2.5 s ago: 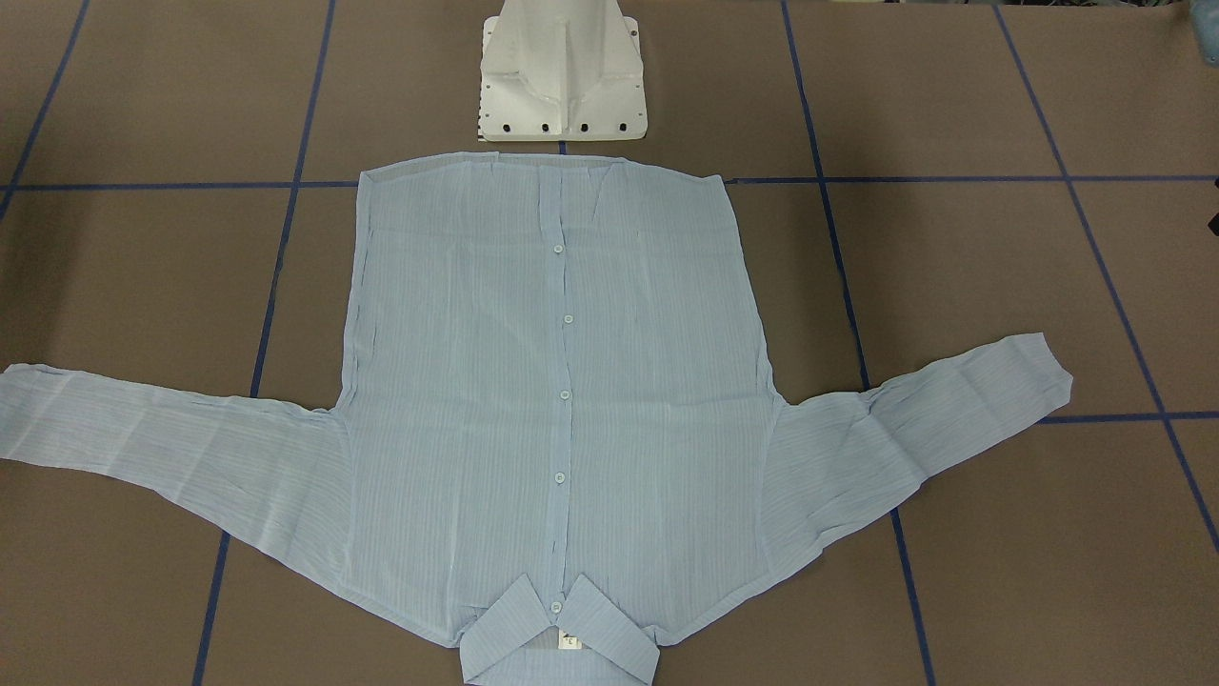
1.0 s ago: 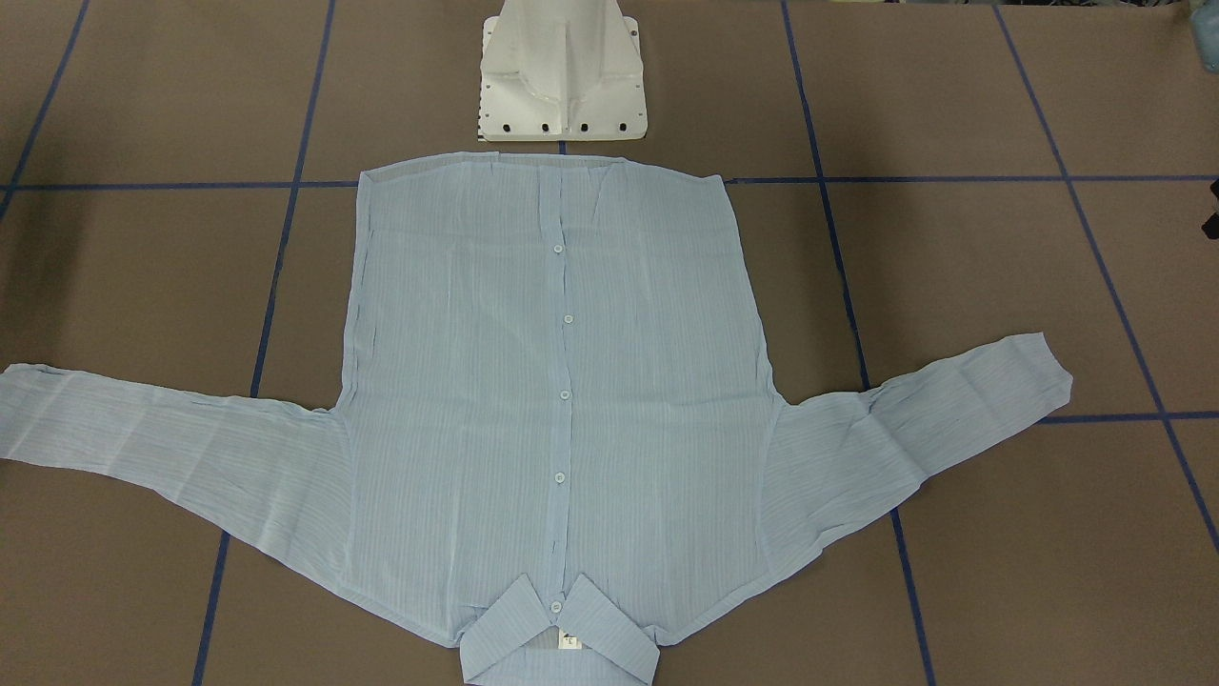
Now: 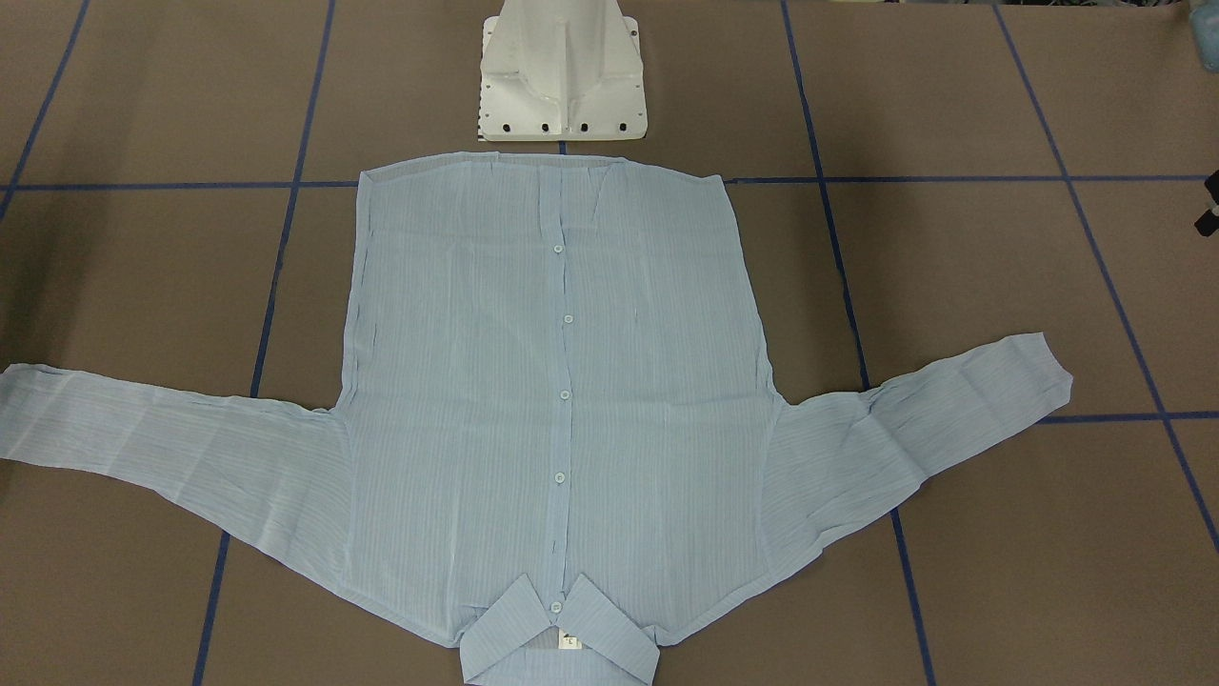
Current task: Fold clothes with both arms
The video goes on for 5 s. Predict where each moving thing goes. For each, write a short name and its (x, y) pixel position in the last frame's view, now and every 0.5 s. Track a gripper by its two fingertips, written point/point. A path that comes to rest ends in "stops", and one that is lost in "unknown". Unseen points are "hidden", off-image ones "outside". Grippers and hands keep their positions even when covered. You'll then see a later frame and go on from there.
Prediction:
light blue button-up shirt: (549, 417) (549, 417) (549, 417) (549, 417) (549, 417) (549, 417) (557, 417) (566, 417) (578, 416) (591, 414) (599, 414)
robot's left gripper: outside/(1203, 233) outside/(1199, 231) outside/(1199, 230) outside/(1199, 230) outside/(1199, 230) outside/(1199, 230) outside/(1190, 221) outside/(1186, 213) outside/(1186, 213) outside/(1181, 209) outside/(1177, 207)
robot's right gripper: outside outside outside outside outside outside (6, 415)/(5, 415) (211, 382)/(211, 382) (468, 399)/(468, 399) (627, 417)/(627, 417) (663, 420)/(663, 420)

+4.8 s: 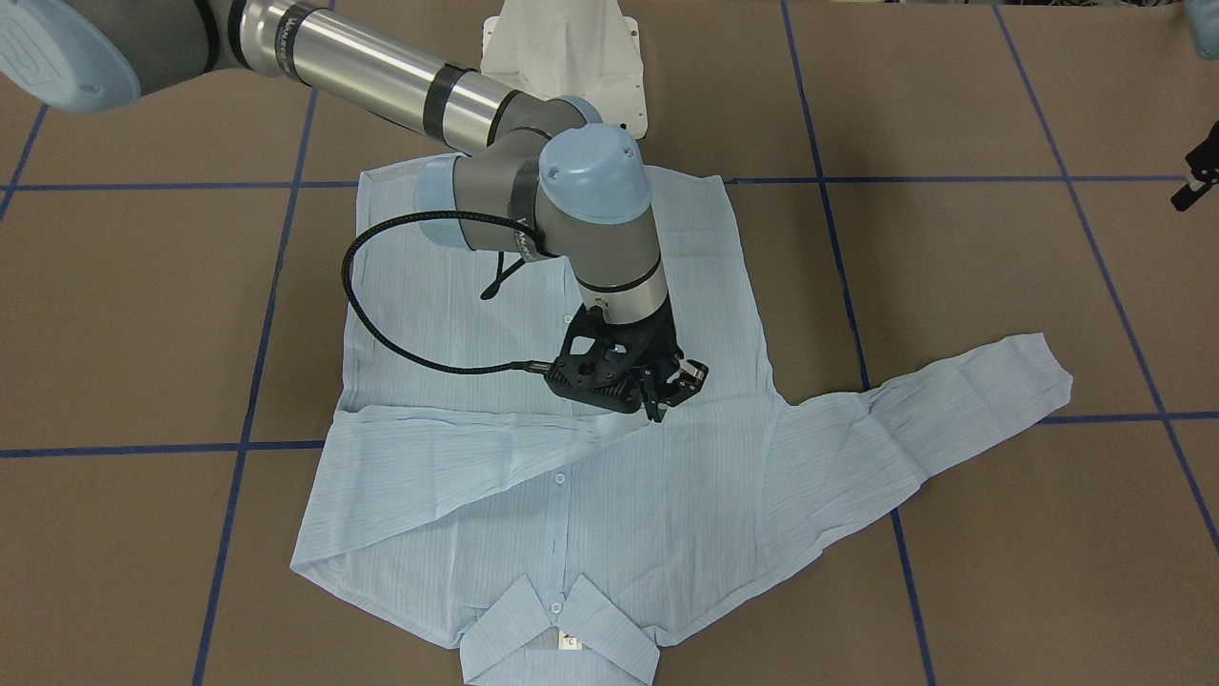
robot's left gripper: outside/(1178, 208) outside/(1174, 205) outside/(1158, 208) (1203, 294)/(1142, 280) (1174, 364)/(1118, 358) (1109, 377)/(1069, 372) (1073, 376)/(1048, 373) (1070, 377)/(1045, 374) (1074, 383)/(1048, 381) (1065, 389)/(1059, 388) (1066, 390)/(1065, 390)
robot's right gripper: (656, 416)/(656, 416) (664, 426)/(664, 426) (694, 441)/(667, 434) (683, 423)/(615, 404) (531, 391)/(470, 374) (453, 372)/(393, 359) (443, 372)/(383, 359) stops

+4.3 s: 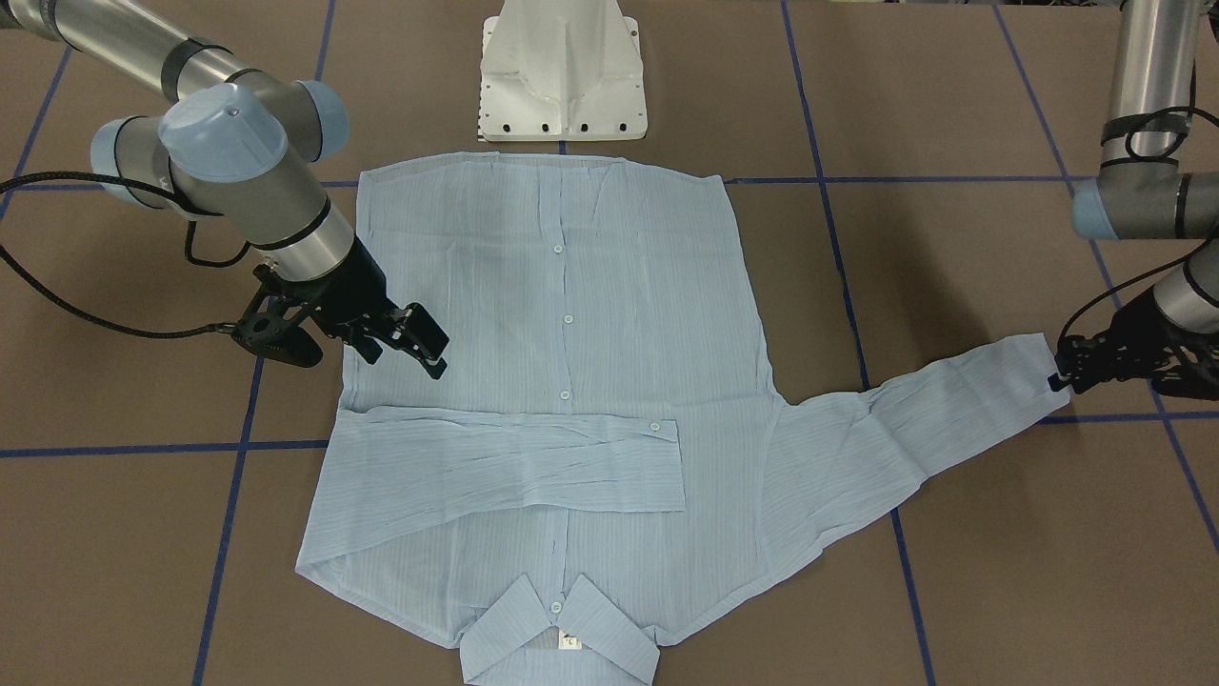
light blue button-up shirt: (600, 414) (600, 414) (600, 414) (600, 414) (600, 414) (600, 414) (599, 414) (598, 414) (585, 412) (569, 411) (559, 410)
robot's left gripper: (1074, 389)/(1051, 386) (1063, 388)/(1063, 388) (1081, 399)/(1067, 398) (1101, 400)/(1057, 397) (1099, 397)/(1057, 394) (1093, 395)/(1052, 392) (1081, 392)/(1046, 389) (1050, 388)/(1050, 388) (969, 378)/(969, 378) (746, 356)/(745, 356) (567, 393)/(567, 393)
robot's right gripper: (439, 374)/(380, 360) (438, 373)/(379, 360) (436, 370)/(377, 357) (436, 368)/(377, 355) (433, 367)/(374, 354) (413, 357)/(355, 344) (402, 356)/(345, 343) (399, 356)/(342, 343) (330, 360)/(270, 349) (220, 368)/(155, 360) (185, 370)/(118, 363)

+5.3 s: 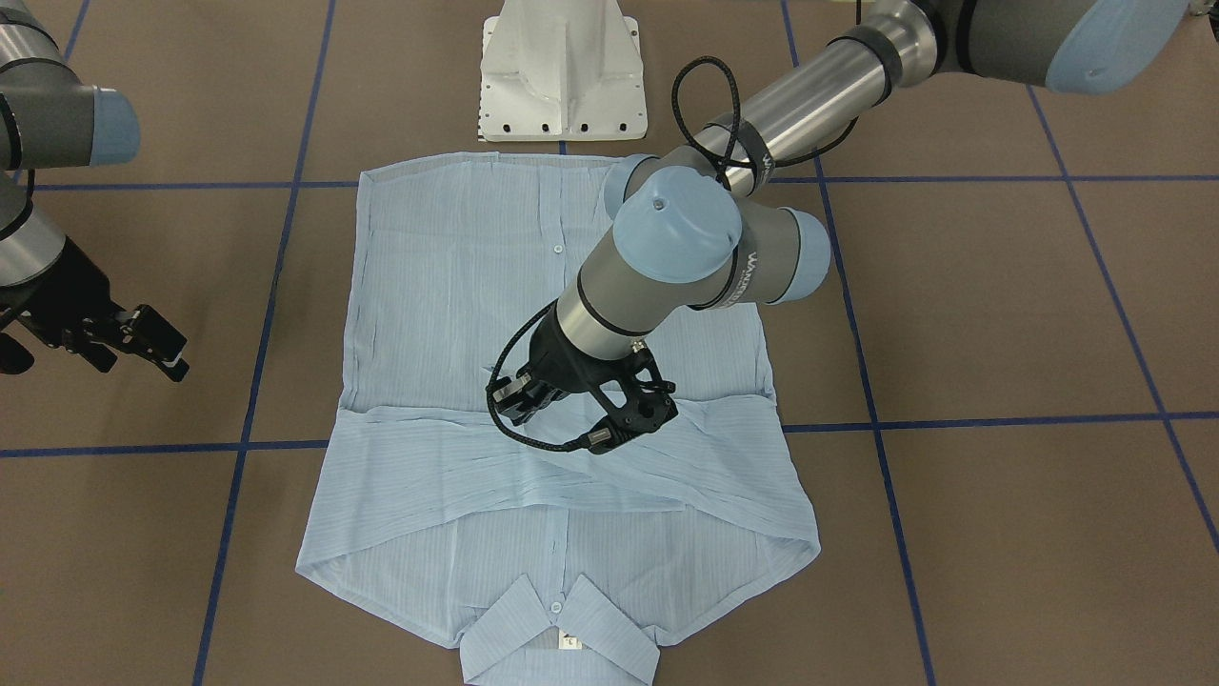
robot's left gripper: (517, 416)/(517, 416) (480, 432)/(480, 432) (469, 431)/(443, 442) (473, 387)/(410, 407) (596, 310)/(546, 315) (682, 282)/(635, 275) (693, 292)/(646, 284) (694, 295)/(648, 289) (692, 296)/(646, 290) (691, 296)/(645, 291) (679, 277)/(634, 274)
robot's right gripper: (182, 375)/(114, 367) (180, 381)/(112, 372) (181, 390)/(115, 383) (241, 370)/(181, 363) (354, 294)/(307, 282) (341, 220)/(297, 206) (366, 192)/(325, 177) (388, 185)/(352, 171) (382, 187)/(356, 177) (375, 186)/(360, 180) (365, 174)/(365, 174)

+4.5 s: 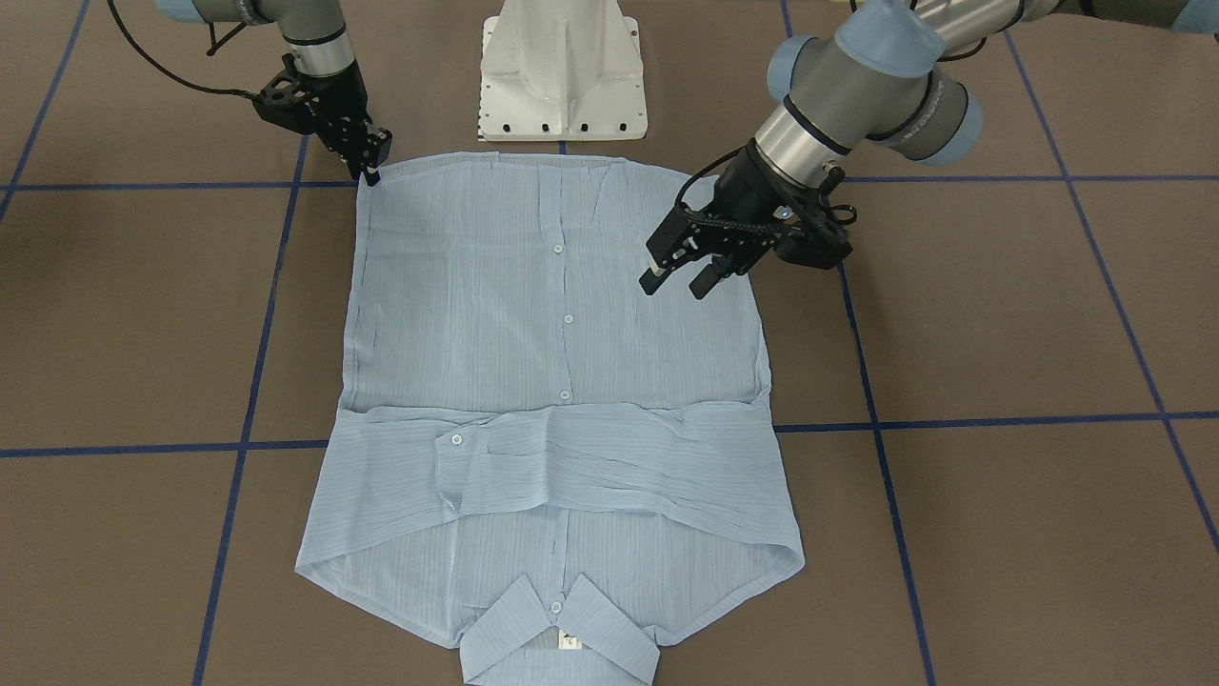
light blue button-up shirt: (552, 408) (552, 407) (552, 406) (552, 406) (552, 406) (552, 404) (550, 385) (547, 367) (549, 391) (551, 416) (551, 445)
robot's left gripper: (691, 296)/(645, 290) (679, 274)/(633, 271) (738, 201)/(696, 205) (740, 182)/(705, 190) (723, 177)/(703, 182) (714, 181)/(714, 181) (706, 134)/(706, 135) (715, 88)/(715, 88) (748, 148)/(748, 148) (777, 250)/(777, 250) (787, 364)/(787, 364)
robot's right gripper: (375, 186)/(360, 180) (365, 173)/(365, 173) (366, 167)/(366, 167) (371, 166)/(370, 166) (371, 166)/(370, 166) (371, 164)/(371, 164) (361, 142)/(361, 142) (342, 130)/(342, 130) (306, 156)/(306, 156) (293, 228)/(293, 228) (276, 355)/(276, 355)

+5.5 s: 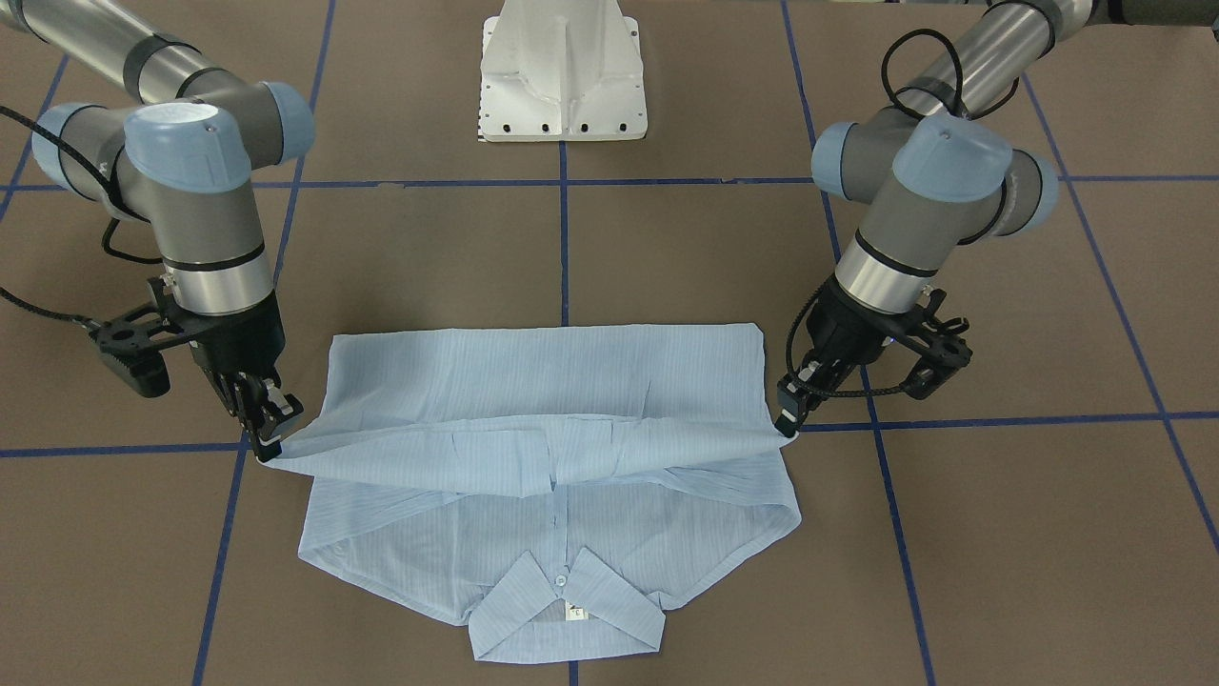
robot's left gripper: (784, 432)/(784, 432) (792, 484)/(792, 484) (798, 522)/(798, 522) (799, 534)/(799, 534) (801, 538)/(792, 544) (817, 527)/(787, 544) (823, 516)/(794, 531) (828, 514)/(798, 529) (830, 514)/(800, 529) (837, 511)/(808, 527) (838, 510)/(809, 525)
robot's right gripper: (270, 456)/(269, 456) (283, 505)/(282, 505) (285, 527)/(284, 527) (288, 534)/(288, 534) (294, 536)/(293, 535) (318, 539)/(291, 518) (345, 432)/(315, 412) (345, 367)/(316, 348) (349, 356)/(322, 338) (341, 349)/(341, 349) (342, 343)/(342, 343)

